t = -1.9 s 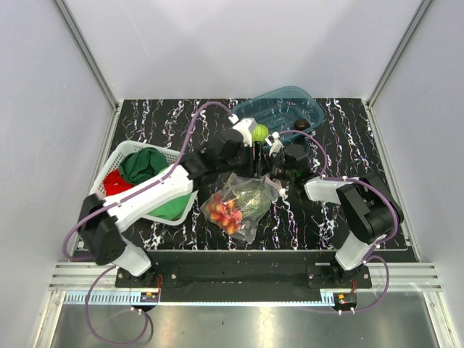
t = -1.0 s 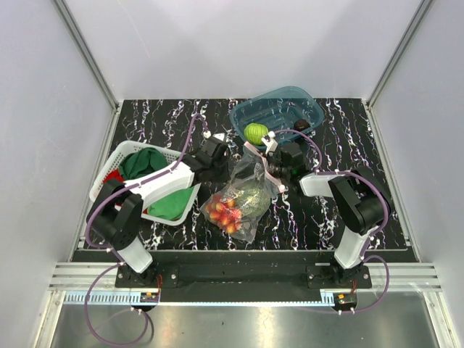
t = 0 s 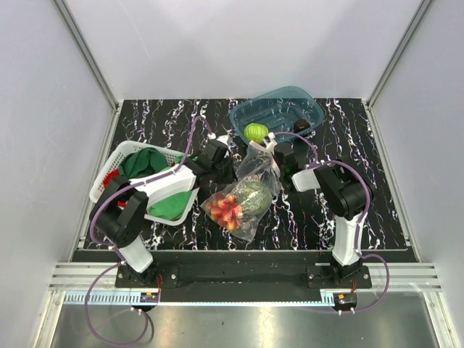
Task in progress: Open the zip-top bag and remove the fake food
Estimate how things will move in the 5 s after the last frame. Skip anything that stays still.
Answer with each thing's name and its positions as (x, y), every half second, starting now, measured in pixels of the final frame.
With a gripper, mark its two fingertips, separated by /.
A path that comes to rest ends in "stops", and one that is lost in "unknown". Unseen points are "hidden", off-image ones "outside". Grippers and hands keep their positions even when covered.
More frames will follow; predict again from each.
clear zip-top bag: (244, 194) (251, 193) (257, 192) (263, 191) (265, 192) (266, 193) (266, 196) stops
netted green melon: (254, 197) (259, 196) (264, 195) (268, 195) (270, 199) (271, 202) (273, 205) stops
bunch of red fruit: (225, 211) (230, 207) (236, 203) (240, 200) (243, 201) (245, 204) (246, 207) stops
robot's left gripper: (236, 179)/(236, 179) (230, 166)/(239, 166) (254, 156)/(271, 158) (269, 158)/(286, 160) (278, 153)/(278, 153) (276, 161)/(276, 161) (273, 165)/(274, 165) (260, 164)/(273, 165) (272, 171)/(279, 172) (270, 172)/(271, 172) (262, 171)/(263, 171)
robot's right gripper: (239, 172)/(239, 172) (245, 160)/(245, 160) (251, 163)/(251, 163) (252, 165)/(252, 165) (255, 167)/(255, 167) (256, 173)/(256, 173) (252, 177)/(252, 177) (256, 176)/(256, 176) stops

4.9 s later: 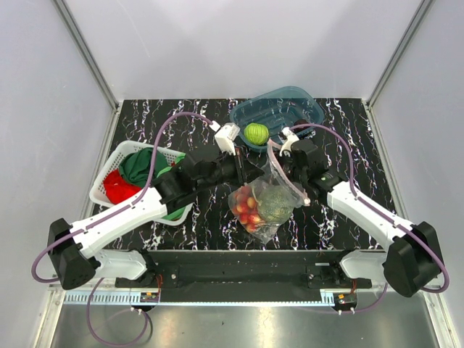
clear zip-top bag: (268, 196) (268, 197) (267, 197) (267, 197) (267, 197) (263, 198) (262, 196) (260, 195) stops
netted green melon: (275, 204) (275, 204) (274, 204) (274, 204) (274, 204) (271, 205) (275, 181) (282, 156) (290, 130) (298, 105) (290, 104)
robot's left gripper: (262, 171)/(263, 171) (265, 167)/(275, 168) (273, 165)/(276, 166) (270, 166)/(278, 167) (273, 169)/(273, 169) (257, 169)/(257, 169) (254, 176)/(254, 176) (253, 175)/(253, 175) (244, 176)/(244, 176) (239, 179)/(239, 179) (243, 180)/(243, 180)
robot's right gripper: (258, 176)/(258, 176) (258, 174)/(258, 174) (259, 175)/(259, 175) (258, 175)/(258, 175) (258, 175)/(258, 175) (263, 174)/(263, 174) (265, 150)/(265, 150) (275, 119)/(275, 119) (280, 76)/(280, 76) (304, 65)/(304, 65) (294, 83)/(296, 84)

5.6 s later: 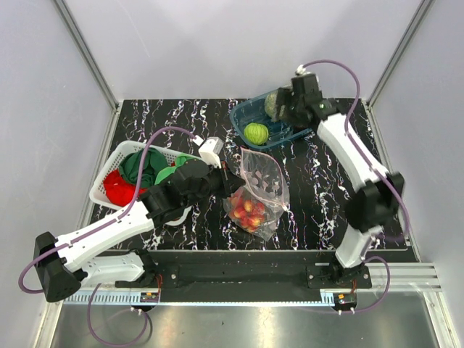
clear zip-top bag: (257, 195) (257, 195) (256, 196) (253, 199) (253, 198) (252, 201) (249, 206) (247, 209) (249, 203) (257, 193) (264, 188)
bunch of red fruit: (246, 211) (246, 211) (246, 212) (245, 212) (245, 212) (244, 215) (242, 220) (240, 223) (244, 219) (252, 210) (257, 201)
robot's left gripper: (244, 181)/(244, 181) (243, 179)/(243, 179) (242, 179)/(242, 179) (242, 180)/(242, 180) (243, 179)/(243, 179) (245, 183)/(245, 183) (250, 186)/(250, 186) (253, 187)/(253, 187) (254, 187)/(254, 187) (248, 180)/(248, 180) (222, 188)/(242, 190)
robot's right gripper: (275, 117)/(295, 121) (252, 159)/(270, 157) (249, 180)/(254, 179) (242, 184)/(250, 182) (239, 179)/(248, 180) (239, 185)/(248, 185) (238, 197)/(251, 196) (234, 204)/(242, 203) (241, 202)/(241, 202) (254, 179)/(254, 179) (260, 177)/(260, 177)

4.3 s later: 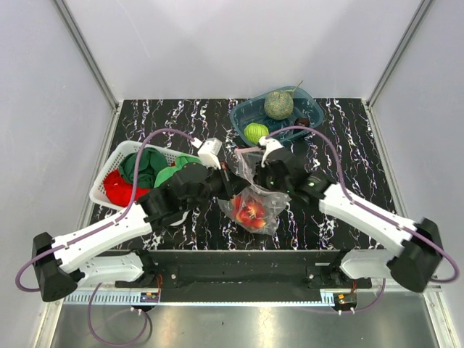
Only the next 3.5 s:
clear zip-top bag: (254, 194) (261, 191) (267, 186) (268, 189) (260, 194) (255, 197) (256, 195) (257, 193)
bunch of red fruit: (249, 212) (255, 208) (258, 196) (260, 195) (270, 181) (277, 165) (278, 147) (279, 128)
robot's left gripper: (249, 182)/(249, 182) (239, 182)/(252, 183) (213, 197)/(232, 195) (229, 195)/(229, 195) (220, 201)/(220, 201) (216, 204)/(216, 204) (214, 205)/(214, 205) (212, 201)/(212, 201)
robot's right gripper: (251, 186)/(251, 186) (257, 180)/(257, 180) (264, 174)/(264, 174) (264, 177)/(264, 177) (278, 168)/(278, 168) (289, 130)/(289, 130) (295, 89)/(295, 89) (289, 99)/(289, 99)

